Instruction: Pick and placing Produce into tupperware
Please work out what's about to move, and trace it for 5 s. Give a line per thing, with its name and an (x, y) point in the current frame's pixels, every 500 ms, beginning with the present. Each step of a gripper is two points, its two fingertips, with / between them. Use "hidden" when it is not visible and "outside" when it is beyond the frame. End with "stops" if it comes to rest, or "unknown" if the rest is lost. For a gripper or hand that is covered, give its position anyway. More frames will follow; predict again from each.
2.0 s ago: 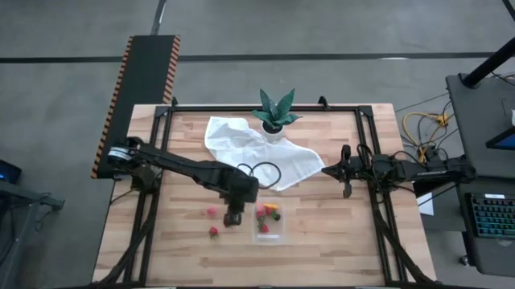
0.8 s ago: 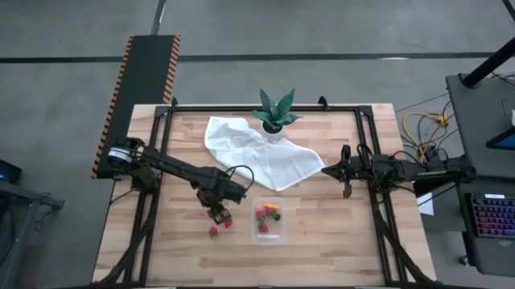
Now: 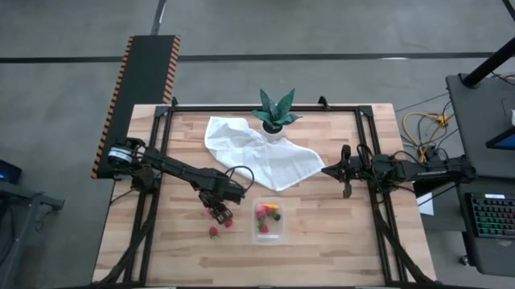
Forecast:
pink radish: (212, 211) (212, 211) (212, 211) (224, 208) (236, 206) (251, 207) (264, 215) (269, 220) (271, 221) stops
robot's left gripper: (214, 206)/(218, 213) (210, 207)/(215, 214) (210, 207)/(215, 215) (213, 209)/(214, 211) (227, 201)/(228, 204) (254, 204)/(253, 207) (265, 212)/(264, 215) (271, 219)/(270, 222) (275, 218)/(273, 223) (271, 215)/(268, 224) (243, 210)/(244, 219)

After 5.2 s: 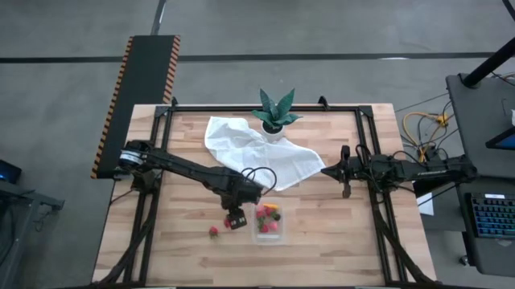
red strawberry: (228, 222) (228, 222) hidden hidden hidden hidden hidden (222, 223) hidden hidden (262, 218)
robot's left gripper: (235, 209)/(238, 217) (231, 209)/(234, 217) (229, 214)/(232, 223) (230, 212)/(233, 221) (231, 212)/(234, 221) (229, 212)/(232, 221) (229, 215)/(230, 219) (229, 219)/(229, 219) (233, 218)/(233, 218) (253, 213)/(253, 213) (270, 216)/(270, 216)

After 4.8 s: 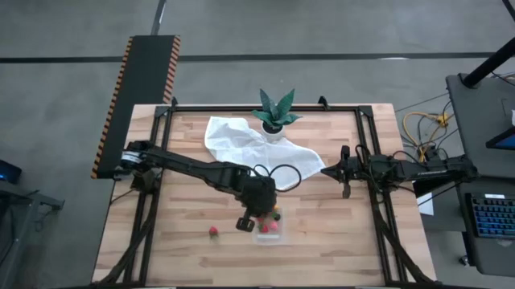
red strawberry: (261, 217) (265, 220) (270, 223) stops
robot's left gripper: (265, 214)/(265, 214) (271, 216)/(271, 216) (274, 219)/(274, 219) (276, 217)/(275, 221) (264, 211)/(261, 218) (226, 210)/(226, 217) (214, 228)/(217, 233) (212, 229)/(218, 233) (217, 239)/(224, 241) (214, 243)/(220, 244) (212, 238)/(219, 239)

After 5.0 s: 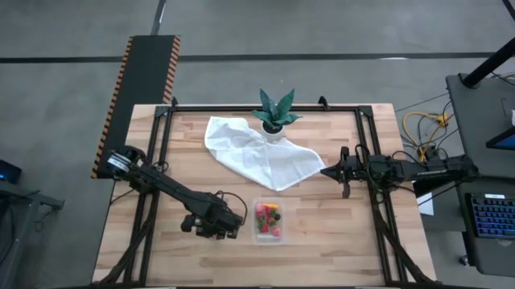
robot's left gripper: (212, 238)/(219, 239) (212, 238)/(219, 239) (213, 237)/(219, 239) (212, 239)/(218, 240) (214, 241)/(214, 241) (212, 243)/(212, 243) (212, 243)/(212, 243) (227, 231)/(227, 231) (244, 217)/(244, 217) (260, 222)/(260, 222) (264, 229)/(264, 229)

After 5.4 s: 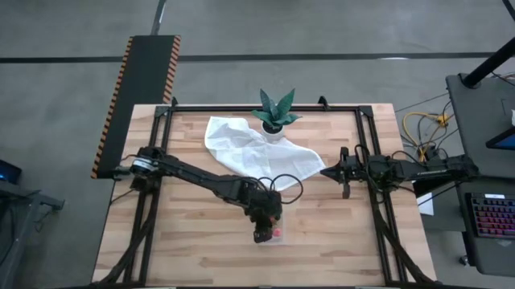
robot's left gripper: (272, 225)/(272, 230) (280, 201)/(279, 209) (229, 153)/(229, 163) (187, 149)/(187, 158) (200, 176)/(199, 184) (200, 154)/(201, 161) (196, 158)/(196, 165) (199, 162)/(199, 163) stops
robot's right gripper: (320, 172)/(320, 172) (322, 167)/(322, 167) (331, 161)/(331, 161) (348, 153)/(348, 153) (349, 140)/(349, 140) (341, 138)/(341, 138) (334, 148)/(334, 148) (330, 162)/(330, 162) (327, 162)/(327, 162) (326, 161)/(326, 161) (325, 160)/(325, 158)

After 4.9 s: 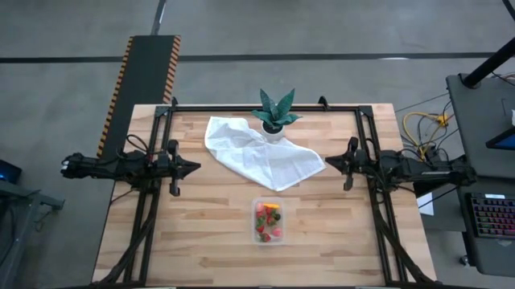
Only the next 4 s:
robot's left gripper: (200, 166)/(200, 166) (200, 166)/(200, 166) (200, 168)/(200, 168) (202, 175)/(202, 175) (204, 176)/(204, 176) stops
robot's right gripper: (325, 160)/(325, 159) (323, 164)/(324, 156) (323, 168)/(323, 168) stops

